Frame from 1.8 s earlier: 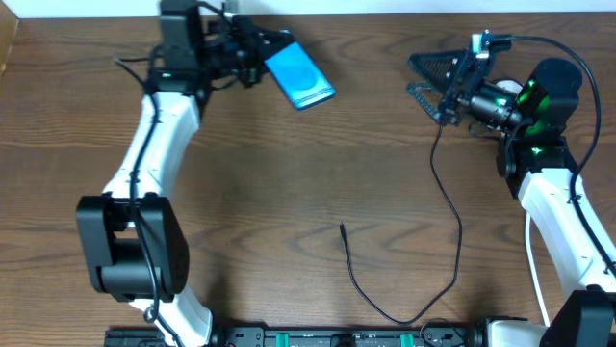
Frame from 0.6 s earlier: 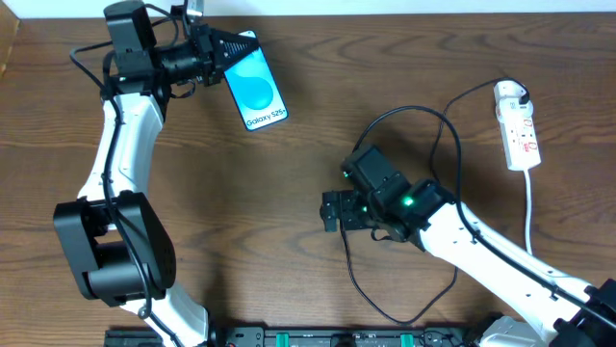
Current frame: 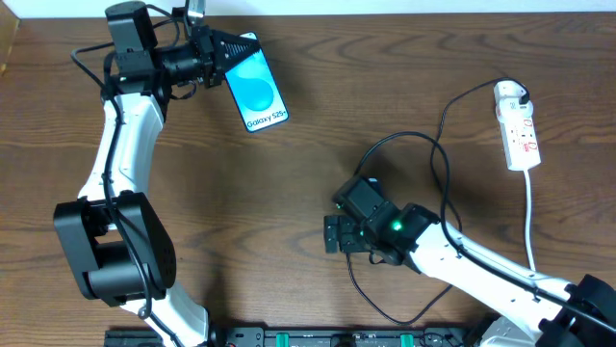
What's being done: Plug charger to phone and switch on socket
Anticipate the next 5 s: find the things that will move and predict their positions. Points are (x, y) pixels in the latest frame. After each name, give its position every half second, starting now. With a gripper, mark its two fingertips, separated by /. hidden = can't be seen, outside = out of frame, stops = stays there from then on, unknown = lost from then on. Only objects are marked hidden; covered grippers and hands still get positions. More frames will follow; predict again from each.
blue-screen smartphone: (254, 83) (254, 83) (254, 83) (254, 83) (254, 83) (254, 83) (254, 79) (252, 63) (257, 53) (262, 43) (264, 41)
black charger cable: (452, 208) (452, 208) (452, 208) (452, 208) (452, 208) (452, 208) (448, 204) (439, 199) (427, 190) (416, 182) (412, 178)
robot's left gripper: (257, 46)/(258, 45) (257, 46)/(258, 45) (257, 46)/(258, 45) (257, 46)/(258, 45) (257, 46)/(258, 45) (257, 46)/(258, 45) (257, 46)/(258, 45) (253, 17)/(253, 16) (249, 1)/(249, 0) outside outside
robot's right gripper: (325, 233)/(369, 232) (322, 242)/(366, 238) (327, 241)/(358, 239) (329, 240)/(360, 239) (329, 241)/(358, 240) (334, 241)/(354, 240) (339, 213)/(339, 213) (302, 160)/(302, 160) (296, 136)/(296, 136) (294, 123)/(294, 123) (295, 122)/(295, 122)

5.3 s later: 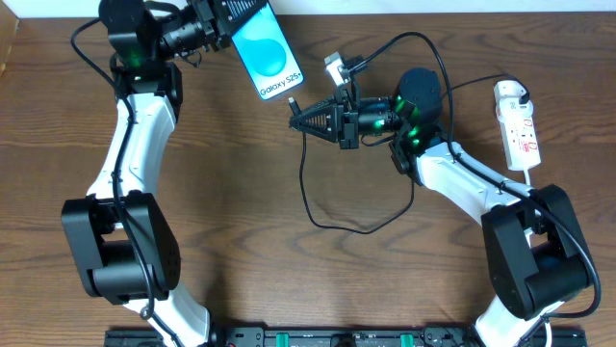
blue-screen smartphone: (264, 44) (269, 47) (273, 49) (274, 49) (275, 49) (279, 48) (282, 47) (283, 47) (281, 51) (280, 55) (282, 58)
robot's left gripper: outside (273, 4)/(273, 3) (277, 4)/(277, 3) (278, 5)/(278, 4) (279, 5)/(279, 4) (286, 4)/(286, 3) (287, 3)/(287, 3) (287, 2)/(287, 1) (290, 8)/(290, 7) stops

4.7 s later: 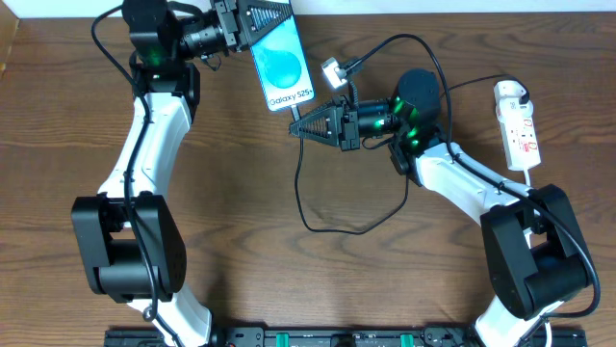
blue-screen smartphone: (280, 55) (283, 61) (266, 62) (268, 72) (287, 95) (305, 138) (328, 156) (344, 166) stops
black charger cable: (407, 178) (407, 178) (404, 176) (403, 177) (403, 181) (414, 194) (429, 201) (440, 205) (444, 206) stops
robot's left gripper: (291, 12)/(291, 11) (295, 17)/(295, 17) (281, 19)/(281, 19) (277, 24)/(277, 23) (297, 63)/(297, 62) (319, 118)/(320, 118) (346, 141)/(347, 140) (348, 141)/(349, 141) stops
robot's right gripper: (295, 125)/(295, 125) (297, 124)/(294, 112) (314, 115)/(312, 105) (351, 111)/(369, 130) (366, 112)/(388, 134) (372, 111)/(398, 132) stops

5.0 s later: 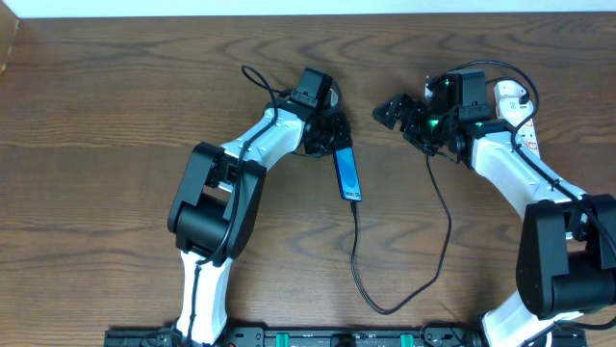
blue-screen smartphone: (346, 168) (345, 171) (345, 172) (349, 170) (356, 170) stops
robot's left gripper: (349, 145)/(350, 144) (346, 148)/(348, 148) (344, 149)/(349, 147) (342, 149)/(354, 145) (342, 149)/(356, 144) (293, 134)/(322, 129) (259, 99)/(306, 101) stops
robot's right gripper: (374, 112)/(401, 132) (374, 112)/(401, 132) (374, 112)/(401, 132) (374, 112)/(401, 132) (374, 112)/(401, 132) (375, 112)/(402, 132) (378, 111)/(407, 131) (394, 117)/(424, 136) (538, 99)/(581, 123) (531, 116)/(560, 129) (519, 110)/(548, 121)

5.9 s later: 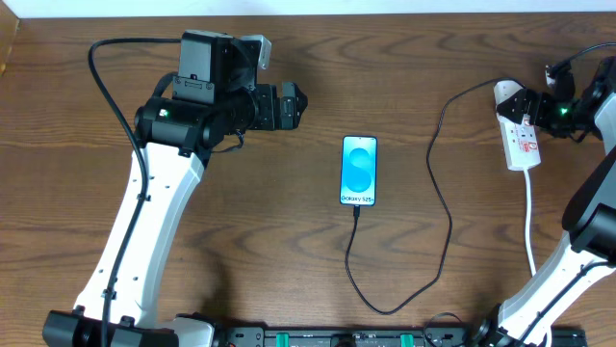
robot's left gripper: (259, 99)/(306, 101) (259, 99)/(306, 101) (259, 99)/(306, 101) (259, 99)/(306, 101) (259, 99)/(306, 101) (259, 99)/(306, 101) (259, 99)/(306, 101) (259, 99)/(306, 101) (247, 111)/(294, 114) (223, 128)/(271, 135) (201, 173)/(250, 180)
robot's right gripper: (495, 110)/(526, 120) (494, 110)/(524, 122) (483, 112)/(508, 126) (494, 112)/(521, 132) (552, 90)/(592, 120) (561, 85)/(603, 115) stops

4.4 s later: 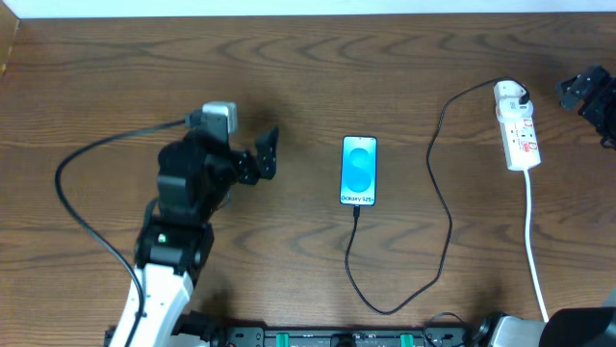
robot's left gripper: (228, 122)/(276, 129) (205, 165)/(254, 174) (187, 199)/(236, 196) (176, 196)/(228, 195) (173, 196)/(225, 195) stops
robot's right gripper: (561, 85)/(603, 116) (561, 85)/(603, 116) (561, 85)/(602, 116) (561, 85)/(602, 116) (561, 85)/(602, 116) (561, 85)/(602, 116) (561, 85)/(603, 116) (561, 86)/(602, 117) (496, 96)/(540, 109) (494, 155)/(541, 166) (491, 182)/(538, 195)

